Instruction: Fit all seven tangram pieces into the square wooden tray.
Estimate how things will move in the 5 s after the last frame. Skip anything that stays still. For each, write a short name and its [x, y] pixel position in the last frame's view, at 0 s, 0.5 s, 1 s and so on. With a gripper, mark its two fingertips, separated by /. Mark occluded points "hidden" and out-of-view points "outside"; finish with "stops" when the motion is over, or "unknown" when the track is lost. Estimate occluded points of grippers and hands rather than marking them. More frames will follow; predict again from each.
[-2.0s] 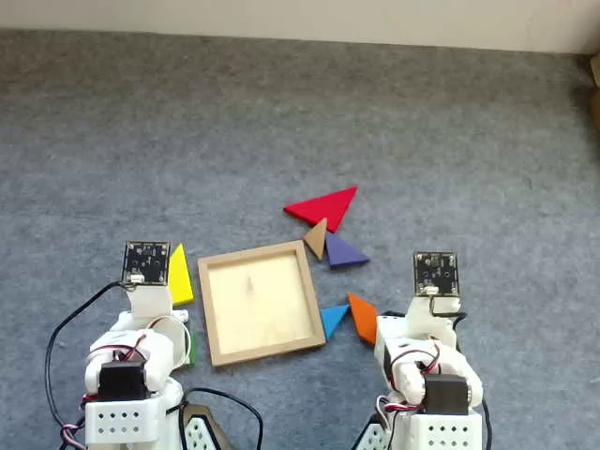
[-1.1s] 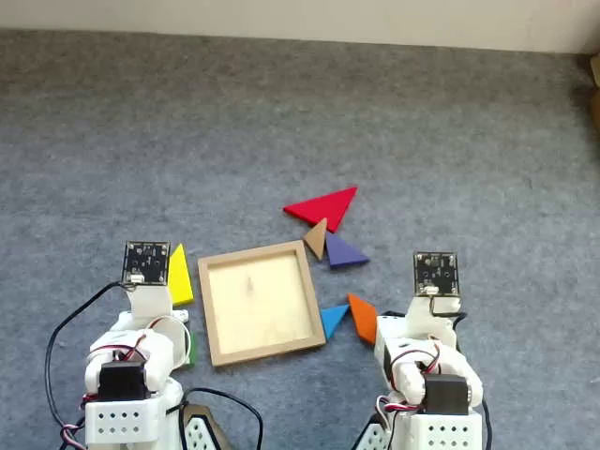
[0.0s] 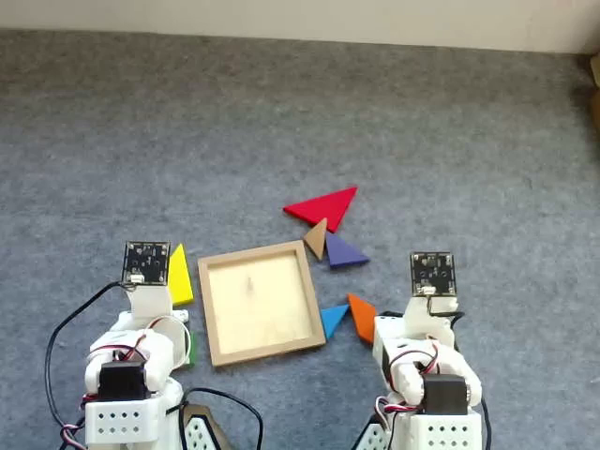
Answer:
purple triangle: [342, 251] [342, 251] [342, 251] [342, 251] hidden hidden hidden hidden hidden [277, 297] [275, 299]
right gripper: [410, 321]/[419, 321] [434, 305]/[443, 307] [439, 270]/[449, 269] [382, 249]/[394, 246] [337, 260]/[358, 247] [332, 264]/[357, 248] [337, 254]/[354, 244] [338, 239]/[355, 230] [287, 281]/[301, 269] [270, 294]/[292, 277] [291, 287]/[309, 274]

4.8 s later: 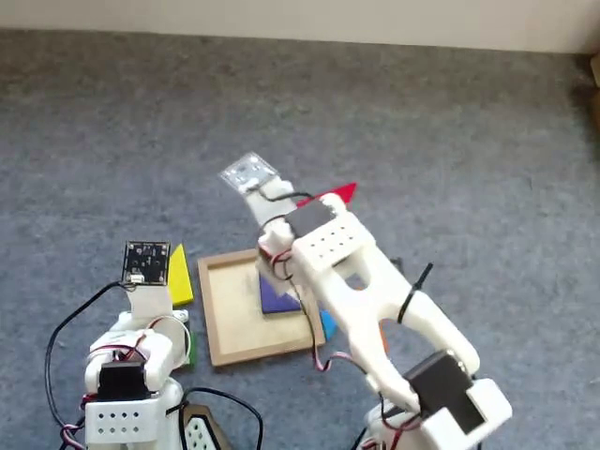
purple triangle: [276, 298] [275, 299] [263, 306] [255, 311] [246, 316] [237, 322] [231, 334] [229, 346] stops
square wooden tray: [261, 303] [261, 303] [261, 303] [261, 303] [261, 303] [261, 303] [259, 305] [257, 310] stops
right gripper: [289, 278]/[311, 262] [295, 300]/[307, 292] [280, 307]/[289, 300] [273, 309]/[281, 302] [267, 311]/[274, 304] [260, 313]/[266, 306] [246, 330]/[252, 321] [240, 332]/[245, 323] [287, 283]/[295, 276] [328, 225]/[338, 222] [319, 198]/[329, 198]

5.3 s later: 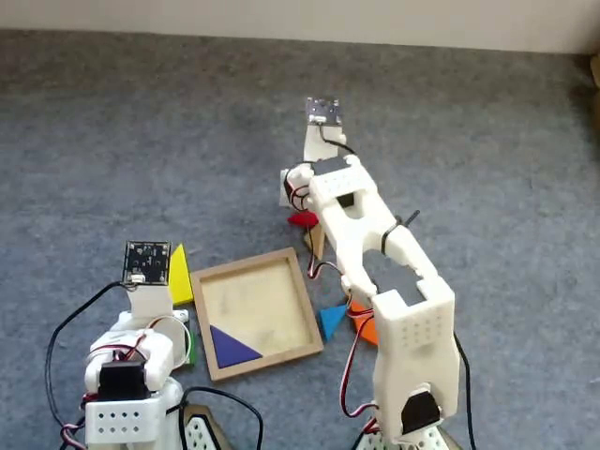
large red triangle: [329, 217] [361, 274] [360, 277] [361, 278] [365, 283] [364, 289] [364, 289] [362, 289] [361, 288] [363, 285] [360, 276]
small brown triangle: [316, 241] [330, 278] [330, 279] [329, 280] stops
orange parallelogram: [367, 322] [367, 322] [367, 322] [367, 322] [367, 322] [367, 322] [367, 322] [367, 323] [370, 325] [378, 329] [372, 334]
right gripper: [321, 209]/[331, 208] [353, 260]/[364, 257] [367, 255]/[377, 251] [374, 272]/[384, 268] [397, 274]/[408, 271] [413, 286]/[426, 283] [364, 309]/[387, 292] [357, 311]/[385, 290] [356, 310]/[382, 289] [364, 298]/[380, 286] [359, 284]/[370, 276]

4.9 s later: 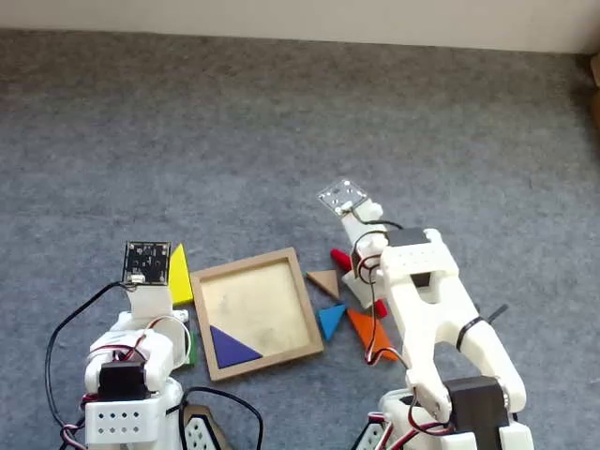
large red triangle: [364, 281] [347, 253] [300, 257] [285, 277] [292, 300] [295, 298] [297, 300] hidden hidden [277, 305] [280, 304]
right gripper: [362, 289]/[373, 281] [348, 264]/[359, 257] [299, 267]/[309, 260] [284, 286]/[294, 278] [290, 307]/[300, 300] [292, 304]/[304, 296] [287, 308]/[309, 293] [265, 307]/[292, 288] [261, 306]/[288, 287] [283, 317]/[308, 300] [301, 303]/[318, 292]

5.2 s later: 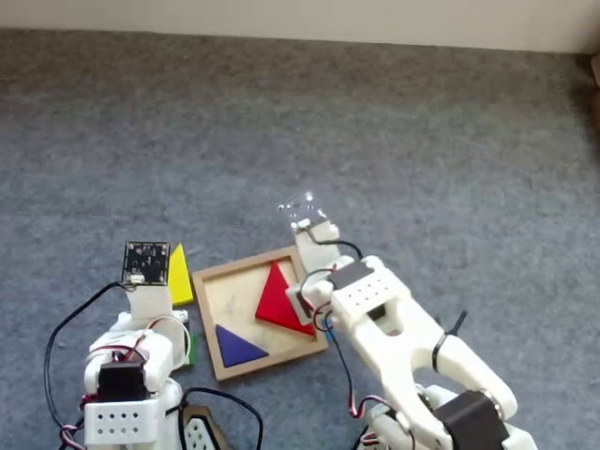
orange parallelogram: hidden [372, 334] [372, 334] [372, 334] [372, 334] [370, 337] [366, 337] [348, 315] [317, 289] hidden hidden
right gripper: [307, 297]/[322, 289] [285, 299]/[295, 293] [298, 295]/[309, 291] [330, 286]/[344, 281] [349, 308]/[374, 301] [357, 332]/[382, 326] [359, 328]/[371, 325] [342, 310]/[353, 305] [310, 294]/[319, 286] [299, 305]/[308, 298] [300, 299]/[313, 289]

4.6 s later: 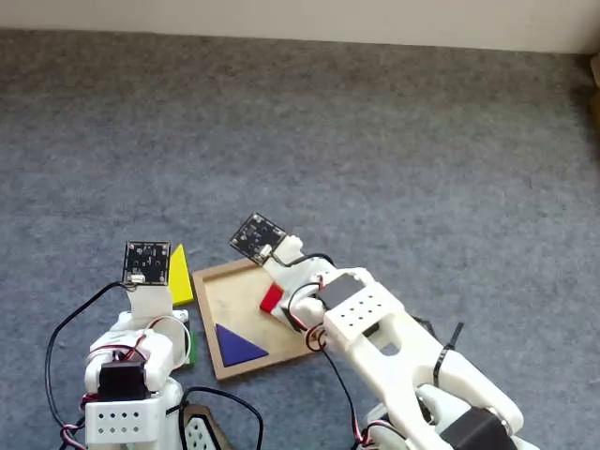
large red triangle: [289, 299] [289, 299] [289, 299] [285, 302] [280, 305] [276, 307] [276, 307] [276, 307] [277, 306] stops
orange parallelogram: hidden hidden [317, 300] [315, 305] [314, 310] [313, 315] [315, 315] [318, 316] hidden hidden hidden
right gripper: [296, 307]/[306, 300] [301, 297]/[315, 286] [306, 287]/[325, 272] [301, 295]/[318, 281] [294, 308]/[306, 297] [289, 317]/[299, 309] [296, 315]/[305, 307] [303, 313]/[312, 305] [293, 314]/[301, 307] [279, 317]/[287, 310] [272, 317]/[280, 310]

